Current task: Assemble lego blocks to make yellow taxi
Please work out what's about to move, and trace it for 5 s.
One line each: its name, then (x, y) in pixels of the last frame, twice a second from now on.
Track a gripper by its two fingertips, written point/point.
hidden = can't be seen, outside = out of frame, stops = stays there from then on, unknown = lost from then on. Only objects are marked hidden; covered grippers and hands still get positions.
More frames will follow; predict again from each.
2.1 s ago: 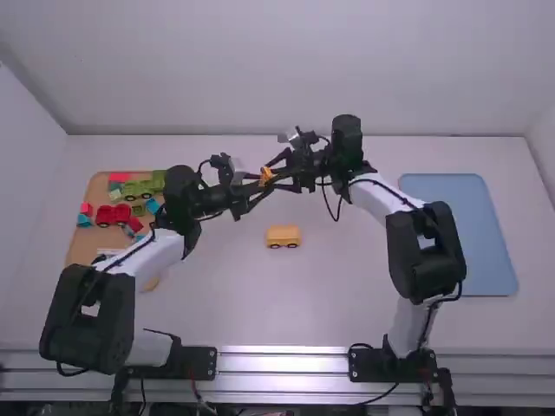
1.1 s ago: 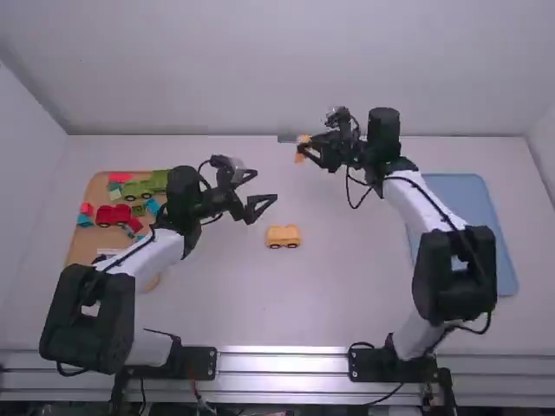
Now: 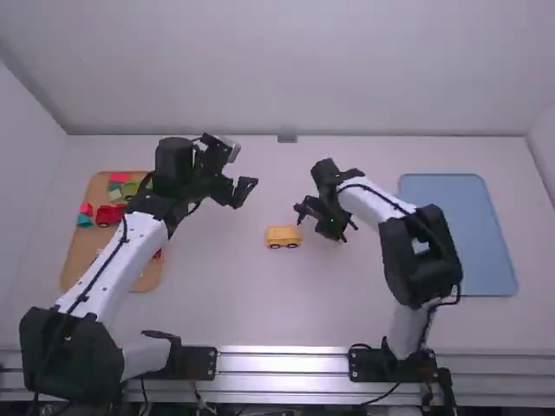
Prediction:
yellow taxi roof block: hidden (330, 240) (330, 240) (330, 240) (330, 240) (329, 239) (326, 236) (311, 228) (293, 224) (292, 228) (288, 230)
robot's left gripper: (227, 161)/(256, 180) (222, 164)/(252, 184) (222, 164)/(251, 184) (226, 176)/(250, 201) (266, 200)/(271, 233) (272, 203)/(274, 237) (270, 217)/(272, 252) (268, 221)/(274, 253) (278, 221)/(280, 251) (282, 229)/(283, 245) (282, 229)/(283, 246)
robot's right gripper: (329, 234)/(333, 226) (325, 240)/(326, 231) (315, 237)/(318, 206) (335, 227)/(342, 195) (330, 247)/(335, 219) (331, 246)/(334, 228) (331, 243)/(332, 236) (324, 233)/(324, 225) (298, 229)/(297, 221) (295, 233)/(295, 225) (289, 234)/(289, 226)

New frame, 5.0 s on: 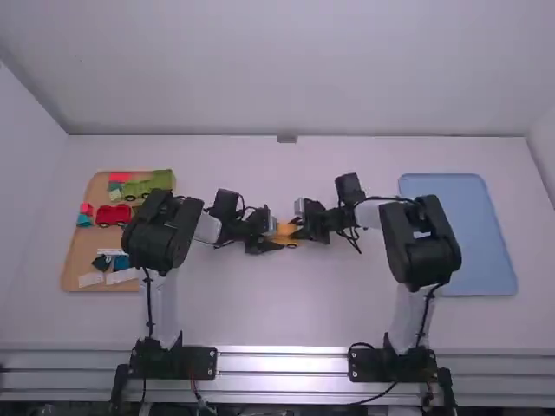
robot's left gripper: (282, 229)/(283, 246) (282, 229)/(283, 246) (283, 231)/(283, 249) (284, 232)/(284, 250) (284, 232)/(284, 250) (283, 231)/(284, 248) (283, 230)/(284, 248) (283, 229)/(284, 247) (281, 222)/(285, 251) (255, 201)/(267, 228) (226, 175)/(256, 193)
robot's right gripper: (289, 234)/(289, 226) (288, 238)/(288, 230) (288, 237)/(288, 229) (289, 240)/(289, 233) (288, 241)/(288, 233) (287, 240)/(287, 232) (286, 238)/(286, 229) (287, 236)/(288, 223) (307, 237)/(310, 208) (289, 253)/(293, 223) (274, 244)/(278, 218)

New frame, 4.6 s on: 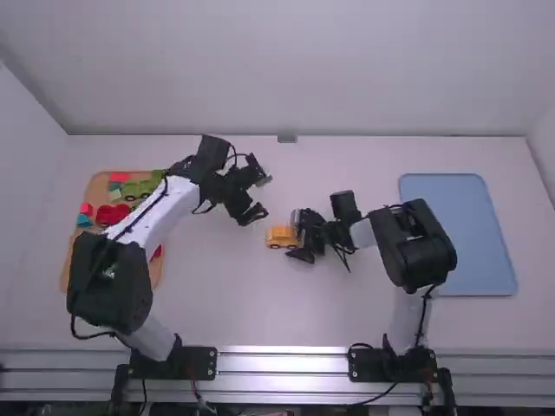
yellow toy car base with wheels: (283, 237) (284, 234) (312, 229) (380, 223) (447, 217) hidden hidden hidden hidden hidden hidden
yellow taxi roof block: (284, 231) (285, 228) (312, 223) (380, 216) (447, 210) hidden hidden hidden hidden hidden hidden
robot's left gripper: (249, 188)/(266, 214) (217, 175)/(249, 190) (201, 181)/(237, 191) (191, 179)/(228, 188) (191, 176)/(229, 184) (188, 175)/(226, 181) (187, 172)/(227, 181) (176, 165)/(218, 173) (151, 172)/(182, 174) (153, 195)/(168, 196) (169, 224)/(170, 224)
robot's right gripper: (286, 252)/(291, 222) (274, 242)/(277, 220) (296, 243)/(299, 229) (383, 197)/(398, 186) (435, 213)/(453, 215) (424, 226)/(456, 236) (400, 179)/(437, 177) (328, 147)/(362, 131) (385, 134)/(415, 132) (407, 136)/(425, 136) (412, 182)/(413, 182)

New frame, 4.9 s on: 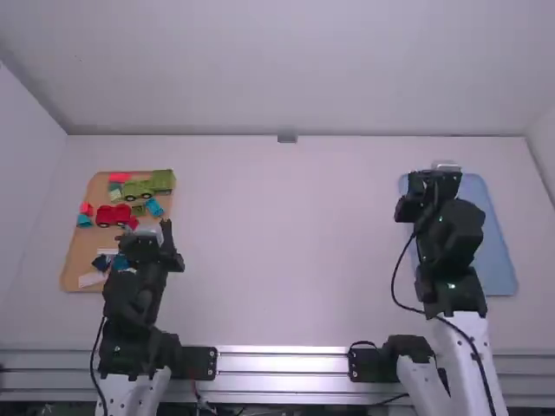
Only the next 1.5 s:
robot's left gripper: (166, 220)/(169, 220) (175, 234)/(175, 234) (178, 237)/(178, 237) (178, 237)/(178, 237)
robot's right gripper: (412, 173)/(416, 173) (407, 211)/(407, 211) (400, 232)/(400, 232) (397, 238)/(397, 238)

